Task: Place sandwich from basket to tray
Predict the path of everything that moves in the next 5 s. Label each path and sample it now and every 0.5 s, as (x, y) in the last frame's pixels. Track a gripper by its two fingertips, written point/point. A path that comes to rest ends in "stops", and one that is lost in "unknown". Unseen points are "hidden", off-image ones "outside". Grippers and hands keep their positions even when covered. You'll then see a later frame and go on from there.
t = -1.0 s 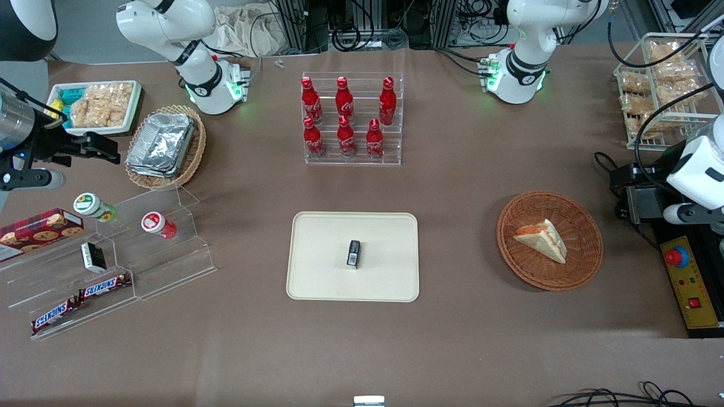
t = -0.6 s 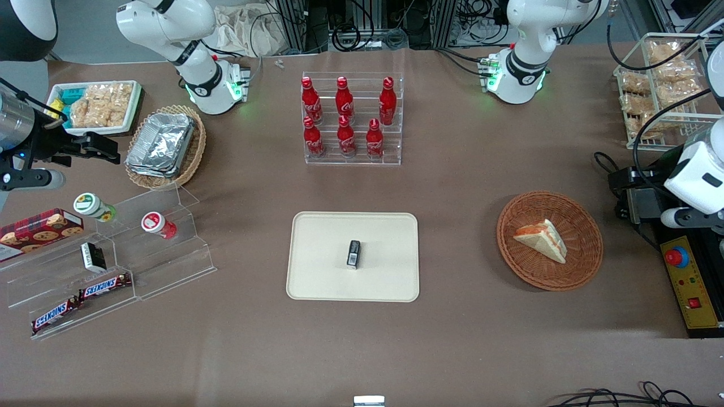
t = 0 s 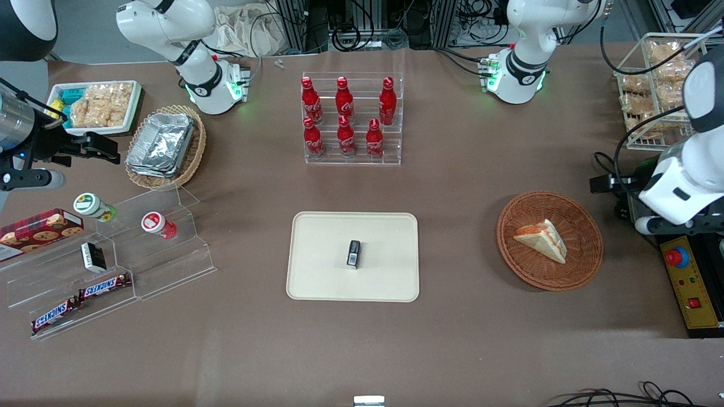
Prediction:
triangular sandwich: (543, 240) (543, 240) (543, 240) (543, 240) (543, 240) (543, 240) (552, 234) (565, 220) (547, 208) (488, 222) (435, 241)
gripper: (594, 196)/(638, 193) (563, 228)/(598, 218) (549, 239)/(576, 223) (544, 241)/(566, 222) (544, 249)/(563, 229) (543, 245)/(554, 232) (557, 235)/(560, 231) (572, 220)/(576, 216) (550, 202)/(556, 200) (487, 209)/(492, 208) (425, 231)/(431, 231)

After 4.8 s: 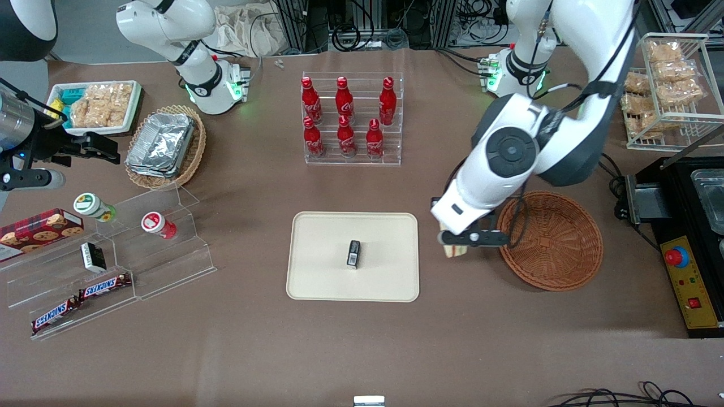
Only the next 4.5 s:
triangular sandwich: (455, 234) (415, 248) (410, 248) (405, 248) stops
gripper: (451, 219)/(457, 219) (412, 238)/(417, 239) (410, 239)/(414, 240) (401, 242)/(407, 243) (391, 242)/(417, 245) (412, 227)/(445, 229) (470, 196)/(509, 202) (542, 197)/(587, 198) (580, 202)/(625, 199) (583, 202)/(628, 198)

